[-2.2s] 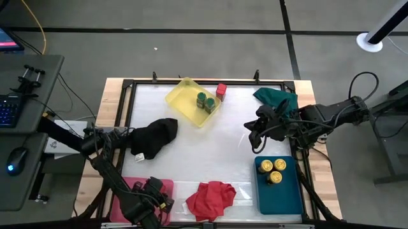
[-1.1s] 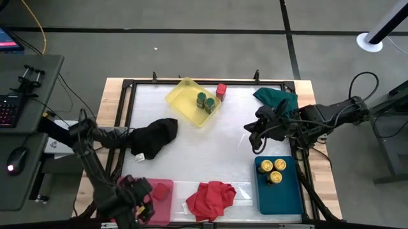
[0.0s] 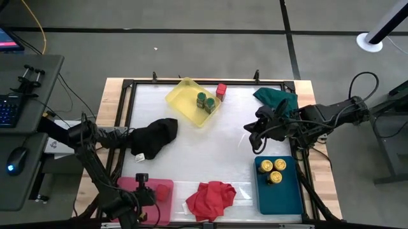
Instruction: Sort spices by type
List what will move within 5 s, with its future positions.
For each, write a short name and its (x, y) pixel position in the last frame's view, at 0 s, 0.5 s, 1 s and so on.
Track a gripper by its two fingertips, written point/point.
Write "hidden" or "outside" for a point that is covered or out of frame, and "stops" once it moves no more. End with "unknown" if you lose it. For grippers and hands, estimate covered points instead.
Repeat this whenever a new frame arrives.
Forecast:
red spice tin: (221, 92) (221, 92) (221, 92) (220, 92) (220, 93) (226, 99) (227, 125) (214, 153) (211, 156) stops
robot's left gripper: (155, 193)/(155, 193) (154, 194)/(154, 194) (162, 155)/(162, 155) (176, 144)/(176, 144) (172, 144)/(172, 144) (172, 143)/(172, 143) (172, 145)/(172, 145) (175, 154)/(175, 154) (172, 161)/(172, 161) (184, 168)/(184, 168) (182, 165)/(182, 165)
robot's right gripper: (244, 127)/(244, 127) (243, 127)/(243, 127) (221, 95)/(221, 95) (218, 85)/(218, 85) (221, 87)/(221, 87) (229, 95)/(229, 95) (234, 117)/(234, 117) (209, 148)/(209, 148) (212, 148)/(212, 148) (225, 157)/(225, 157) (214, 160)/(214, 160)

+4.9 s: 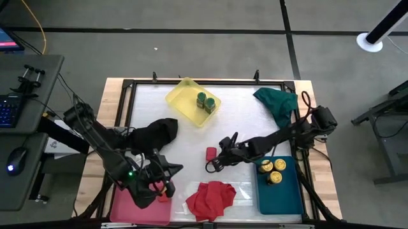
red spice tin: (211, 155) (206, 151) (203, 149) (203, 149) (203, 149) (203, 149) (185, 156) (163, 168) (145, 191) (147, 191) (150, 189)
robot's left gripper: (183, 166)/(183, 166) (180, 166)/(180, 166) (192, 158)/(192, 161) (205, 139)/(206, 153) (207, 140)/(206, 154) (205, 142)/(204, 156) (201, 146)/(201, 154) (158, 175)/(160, 183) (138, 202)/(144, 208) (147, 191)/(153, 196) (149, 188)/(155, 192)
robot's right gripper: (217, 158)/(217, 158) (199, 158)/(199, 158) (215, 151)/(215, 151) (249, 143)/(249, 143) stops

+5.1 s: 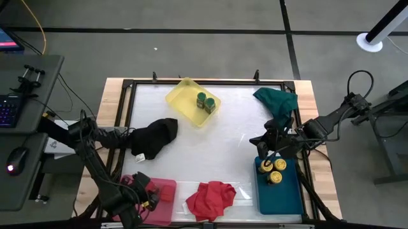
robot's left gripper: (147, 188)/(154, 192) (150, 189)/(158, 194) (151, 190)/(159, 195) (151, 189)/(159, 195) (151, 189)/(159, 193) (152, 190)/(160, 196) (150, 187)/(159, 195) (143, 187)/(151, 197) (144, 187)/(145, 188) (150, 191)/(150, 191) (146, 192)/(146, 192)

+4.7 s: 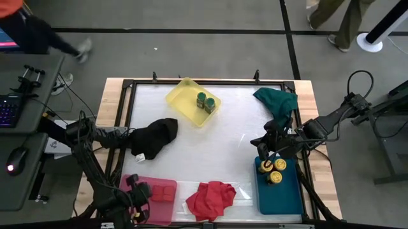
robot's left gripper: (151, 195)/(151, 195) (147, 178)/(147, 178) (182, 131)/(182, 131) (164, 125)/(164, 125) stops
robot's right gripper: (250, 142)/(250, 142) (251, 143)/(251, 143) (249, 142)/(249, 142) (243, 136)/(243, 136) (238, 143)/(238, 143) (243, 124)/(243, 124) (242, 134)/(242, 134) (250, 137)/(250, 137) (258, 124)/(258, 124) stops

